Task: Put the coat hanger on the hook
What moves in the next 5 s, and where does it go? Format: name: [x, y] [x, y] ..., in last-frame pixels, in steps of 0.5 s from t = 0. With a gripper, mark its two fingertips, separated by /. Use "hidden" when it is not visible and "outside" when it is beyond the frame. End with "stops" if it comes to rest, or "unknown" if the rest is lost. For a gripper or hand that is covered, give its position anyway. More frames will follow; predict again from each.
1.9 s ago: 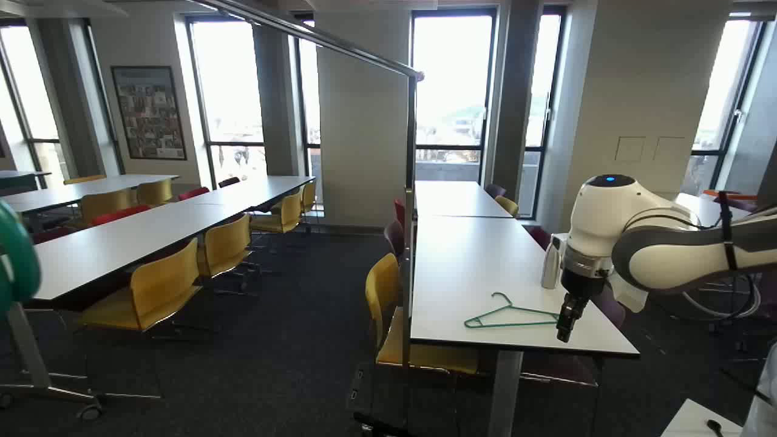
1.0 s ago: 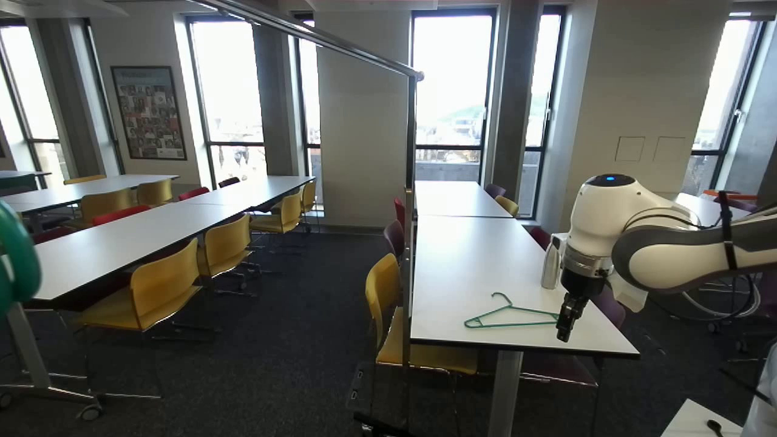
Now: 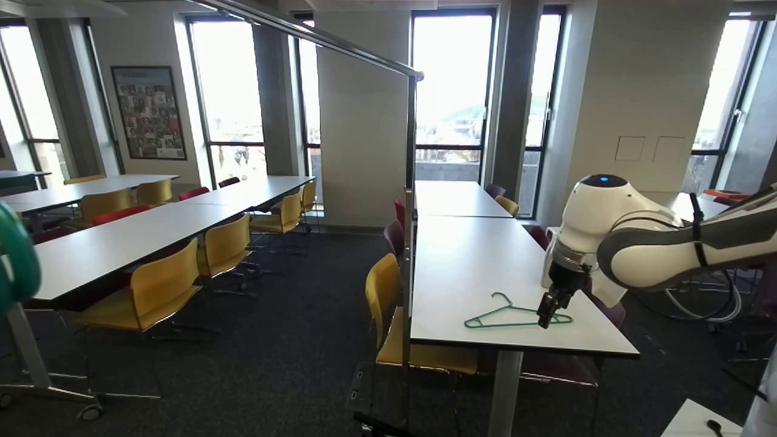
gripper: [560, 306]/[543, 325] [565, 300]/[537, 309] [565, 296]/[534, 299] [566, 299]/[534, 301] [563, 302]/[531, 295] [553, 302]/[525, 291] [541, 298]/[517, 286] [541, 300]/[517, 288] [537, 309]/[516, 296] [533, 317]/[515, 304] [532, 317]/[516, 303]

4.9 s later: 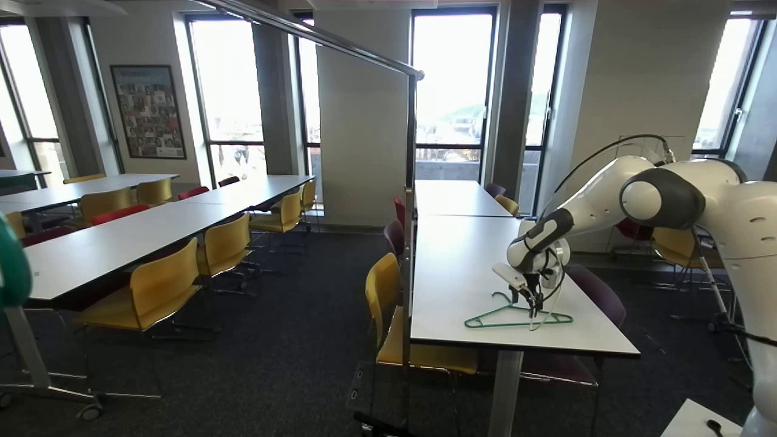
green plastic coat hanger: [517, 312] [517, 312] [517, 312] [517, 312] [517, 312] [517, 312] [518, 312] [519, 312] [519, 311] [510, 303] [496, 289]
gripper: [532, 317]/[516, 303] [531, 317]/[515, 304] [531, 319]/[515, 306] [531, 329]/[515, 316] [526, 333]/[514, 318] [527, 333]/[516, 318] [525, 329]/[519, 321] [522, 325]/[521, 324] [524, 324]/[523, 322] [516, 316]/[515, 314] [503, 301]/[501, 299]

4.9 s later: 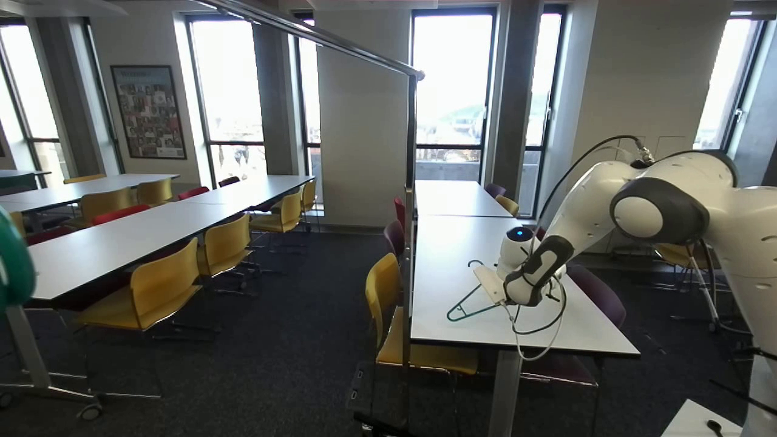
green plastic coat hanger: [497, 291] [492, 272] [488, 254] [489, 239] [490, 227] [492, 217] [494, 216] [492, 203] [480, 141] [472, 92] [468, 80]
gripper: [504, 304]/[503, 302] [500, 283]/[498, 281] [502, 270]/[501, 268] [502, 257]/[501, 255] [501, 247]/[500, 244] [501, 239]/[500, 236] [504, 239]/[503, 236] [503, 232]/[502, 229] [485, 158]/[484, 155] [477, 110]/[475, 107] [475, 95]/[473, 92]

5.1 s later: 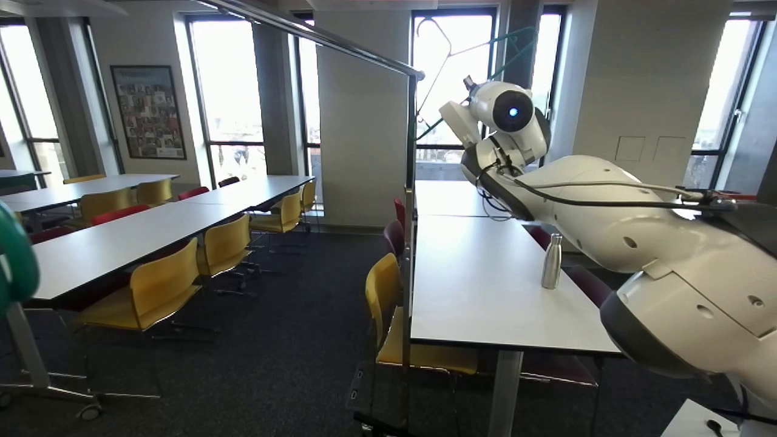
green plastic coat hanger: [467, 79] [452, 87] [449, 93] [446, 98] [435, 104] [415, 111] [406, 116] [414, 116] [399, 116] [404, 116] [387, 115]
gripper: [473, 94]/[471, 91] [456, 98]/[454, 96] [451, 109]/[449, 107] [452, 111]/[450, 109] [447, 123]/[445, 120] [446, 129]/[440, 122] [439, 123]/[424, 101] [437, 151]/[426, 118] [450, 193]/[445, 157] [455, 218]/[453, 183] [468, 262]/[459, 233]

